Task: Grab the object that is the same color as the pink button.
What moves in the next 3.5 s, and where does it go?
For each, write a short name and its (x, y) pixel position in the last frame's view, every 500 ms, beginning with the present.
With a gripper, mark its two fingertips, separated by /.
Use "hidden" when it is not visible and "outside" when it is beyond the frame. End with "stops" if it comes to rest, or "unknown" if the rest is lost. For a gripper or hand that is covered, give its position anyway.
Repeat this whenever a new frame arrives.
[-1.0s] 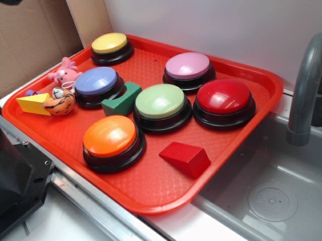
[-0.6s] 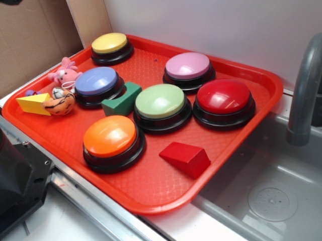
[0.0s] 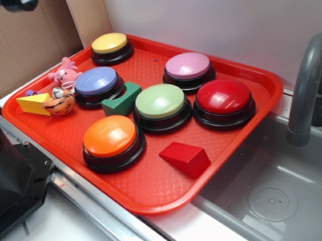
pink plush bunny: (66, 75) (66, 75) (66, 75) (66, 75) (66, 75) (66, 75) (64, 66) (60, 43)
robot's right gripper: outside/(28, 12) (2, 32)/(39, 24) (16, 46)/(54, 34) (36, 62)/(70, 50) (54, 80)/(85, 67) (59, 89)/(88, 77) (58, 82)/(81, 75) (59, 49)/(83, 45)

